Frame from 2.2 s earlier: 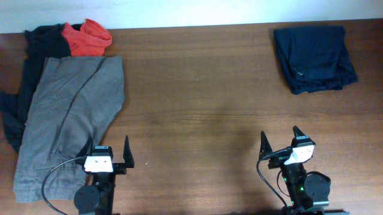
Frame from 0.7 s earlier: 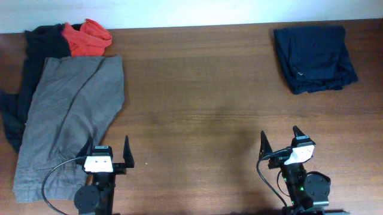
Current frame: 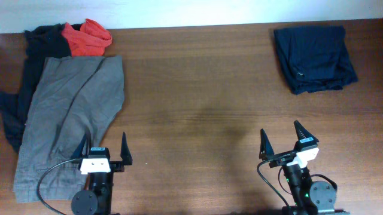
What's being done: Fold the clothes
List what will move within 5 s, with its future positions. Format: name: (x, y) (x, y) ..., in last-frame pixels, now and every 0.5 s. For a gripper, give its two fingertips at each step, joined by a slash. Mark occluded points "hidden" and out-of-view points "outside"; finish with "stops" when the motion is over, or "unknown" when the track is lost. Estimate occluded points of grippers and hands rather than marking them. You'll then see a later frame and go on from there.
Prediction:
gray shorts: (70, 122) (70, 122) (70, 122) (70, 122) (70, 122) (70, 122) (74, 116) (81, 106) (87, 96) (96, 95) (98, 95)
robot's left gripper: (88, 134)/(123, 133) (72, 100)/(110, 100) (88, 81)/(117, 81) (31, 124)/(55, 107) (20, 138)/(37, 125) (22, 138)/(32, 130) (41, 102)/(41, 102) (163, 40)/(163, 40) (208, 55)/(208, 55) (96, 59)/(116, 55) (68, 73)/(88, 66)
robot's right gripper: (263, 129)/(295, 121) (259, 99)/(290, 89) (237, 83)/(260, 80) (235, 85)/(256, 81) (235, 85)/(256, 81) (235, 85)/(256, 81) (235, 84)/(257, 79) (273, 50)/(293, 51) (292, 49)/(311, 53) (224, 55)/(244, 48) (144, 89)/(158, 78)

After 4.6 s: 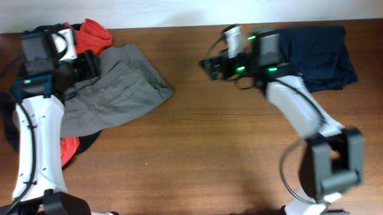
gray shorts: (98, 95) (98, 95) (101, 94) (122, 91) (180, 89) (190, 91) (191, 91) (192, 91) (194, 91) (199, 92) (199, 89)
robot's left gripper: (81, 64)/(101, 59) (68, 73)/(88, 67) (69, 74)/(89, 67) (69, 75)/(89, 68) (105, 71)/(125, 69) (123, 98)/(141, 95) (123, 105)/(139, 102) (132, 93)/(141, 92) (137, 73)/(137, 73) (133, 83)/(135, 83) (146, 96)/(156, 95)
robot's right gripper: (200, 63)/(219, 53) (144, 93)/(158, 84) (160, 93)/(171, 90) (188, 82)/(189, 82) (258, 92)/(258, 92) (261, 79)/(278, 79) (230, 76)/(245, 70) (231, 78)/(236, 76) (240, 80)/(240, 80) (248, 84)/(248, 83) (248, 78)/(248, 78)

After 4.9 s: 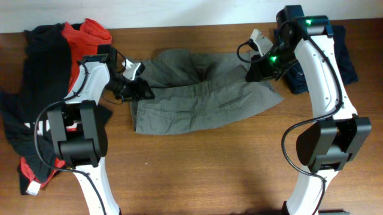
gray shorts: (200, 92) (194, 67) (190, 46) (200, 85) (197, 113) (190, 108) (189, 109) (189, 109) (189, 109) (189, 109) (212, 97)
robot's left gripper: (144, 98)/(155, 96) (155, 67)/(155, 67) (107, 13)/(108, 13) (84, 24)/(84, 25) (98, 47)/(98, 47) (131, 40)/(132, 40) (128, 33)/(138, 34) (111, 42)/(138, 45) (116, 53)/(142, 55) stops
robot's right gripper: (248, 79)/(248, 79) (247, 73)/(247, 73) (265, 25)/(265, 25) (317, 31)/(317, 31) (296, 62)/(296, 62) (255, 44)/(255, 44) (231, 42)/(236, 42) (233, 54)/(257, 56) (235, 79)/(250, 81) (245, 85)/(245, 85) (268, 56)/(268, 56)

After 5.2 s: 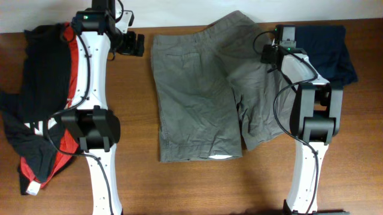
gray shorts: (223, 91) (223, 91) (214, 94) (196, 104) (193, 106) (193, 105) (191, 100) (196, 94) (202, 93) stops
robot's left gripper: (119, 46)/(145, 49) (142, 53)/(163, 56) (165, 57)/(165, 57) (124, 92)/(126, 92) (99, 78)/(125, 73) (92, 37)/(123, 42) (107, 41)/(134, 49) (119, 35)/(145, 45) (124, 54)/(147, 63) (128, 79)/(138, 80) (128, 95)/(128, 95)
robot's right gripper: (267, 54)/(275, 55) (249, 41)/(271, 41) (242, 46)/(264, 45) (231, 59)/(253, 60) (231, 79)/(253, 80) (235, 107)/(248, 107) (236, 95)/(251, 96) (241, 55)/(257, 58) (242, 56)/(265, 61) (230, 51)/(257, 55) (230, 51)/(257, 54)

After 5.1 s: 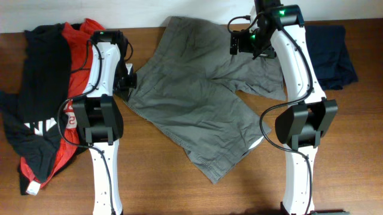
gray shorts: (203, 93) (203, 93) (203, 93) (204, 93) (205, 93) (208, 94) (202, 102) (198, 111) (197, 117) stops
robot's left gripper: (129, 99)/(129, 99) (126, 114)/(126, 114) (125, 104)/(127, 104) (119, 94)/(135, 94) (130, 86)/(136, 86) (134, 98)/(134, 98) (125, 108)/(125, 108) (122, 135)/(122, 135) (122, 151)/(122, 151) (105, 133)/(123, 132) (114, 95)/(133, 98)
robot's right gripper: (230, 51)/(257, 54) (231, 51)/(257, 54) (231, 52)/(257, 55) (230, 51)/(257, 54) (230, 51)/(257, 54) (231, 53)/(257, 55) (231, 53)/(257, 55) (231, 53)/(257, 55) (231, 53)/(257, 55) (234, 52)/(261, 54) (244, 74)/(280, 77)

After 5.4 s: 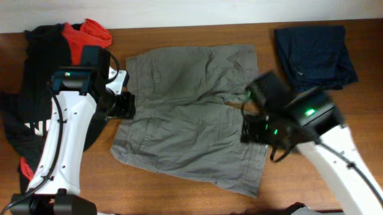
gray shorts: (196, 118) (196, 118) (196, 118) (196, 118) (197, 117) (198, 116) (198, 116) (195, 119) (197, 112) (200, 104) (202, 99)
robot's left gripper: (116, 113)/(135, 113) (124, 144)/(139, 139) (130, 159)/(142, 149) (125, 162)/(137, 152) (135, 155)/(135, 155) (134, 159)/(135, 159) (128, 147)/(128, 146) (122, 145)/(122, 145) (125, 106)/(125, 106) (133, 83)/(133, 82) (135, 78)/(136, 78)
robot's right gripper: (248, 135)/(284, 142) (238, 162)/(267, 175) (243, 177)/(264, 191) (239, 174)/(259, 186) (247, 181)/(247, 182) (249, 178)/(249, 178) (263, 168)/(264, 168) (271, 160)/(271, 160) (262, 117)/(262, 117) (259, 89)/(259, 90) (250, 86)/(250, 86)

